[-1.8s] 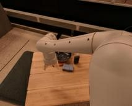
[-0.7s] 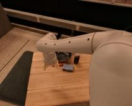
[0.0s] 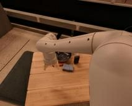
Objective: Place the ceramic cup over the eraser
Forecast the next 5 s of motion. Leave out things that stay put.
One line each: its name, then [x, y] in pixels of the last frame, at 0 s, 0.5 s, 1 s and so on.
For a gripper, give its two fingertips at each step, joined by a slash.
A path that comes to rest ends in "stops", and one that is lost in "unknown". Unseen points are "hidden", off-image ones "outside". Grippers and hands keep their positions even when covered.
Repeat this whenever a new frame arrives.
robot's right gripper: [46, 70]/[59, 68] [47, 68]/[59, 67] [59, 57]/[70, 56] [60, 57]/[72, 55] [74, 50]/[85, 49] [74, 46]/[85, 45] [74, 42]/[85, 41] [73, 43]/[83, 41] [70, 44]/[79, 42] [71, 46]/[79, 44] [71, 48]/[79, 46]

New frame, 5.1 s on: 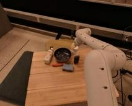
white ceramic cup: [75, 51] [75, 51] [75, 51] [78, 46] [75, 37] [73, 39] [70, 40] [72, 44] [74, 46] [78, 48] [82, 50]
robot's right gripper: [71, 49]/[79, 46] [71, 50]/[79, 47] [73, 49]/[76, 48] [77, 43]/[78, 43] [75, 34]/[75, 33] [70, 31]/[71, 31] [68, 34]/[69, 34] [73, 39]/[74, 39] [75, 42]/[75, 41] [77, 43]/[78, 43] [82, 45]/[83, 45]

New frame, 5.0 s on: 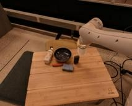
white ceramic cup: [82, 50] [80, 51] [78, 52] [77, 53] [77, 55] [77, 56] [76, 57] [76, 58] [76, 60] stops
robot's right gripper: [82, 45]/[83, 45] [79, 44]/[80, 44] [78, 47]/[79, 47] [77, 49]/[78, 48] [77, 50]/[78, 50] [76, 50]/[77, 50] [77, 53]/[78, 53] [75, 54]/[76, 53] [76, 56]/[76, 55] [75, 56]/[79, 55] [71, 56]/[82, 54]

